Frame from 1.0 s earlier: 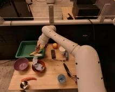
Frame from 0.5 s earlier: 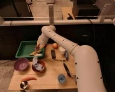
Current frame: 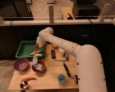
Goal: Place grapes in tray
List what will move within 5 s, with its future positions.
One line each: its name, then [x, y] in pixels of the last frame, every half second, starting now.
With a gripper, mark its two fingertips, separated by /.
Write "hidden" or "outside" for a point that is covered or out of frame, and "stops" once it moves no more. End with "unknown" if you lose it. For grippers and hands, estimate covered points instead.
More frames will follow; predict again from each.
bunch of dark red grapes: [36, 47] [34, 45] [34, 45] [35, 47] [33, 49] stops
robot gripper: [36, 46]/[38, 48] [33, 44]/[35, 46] [31, 43]/[34, 46] [30, 40]/[35, 47] [30, 38]/[37, 48] stops

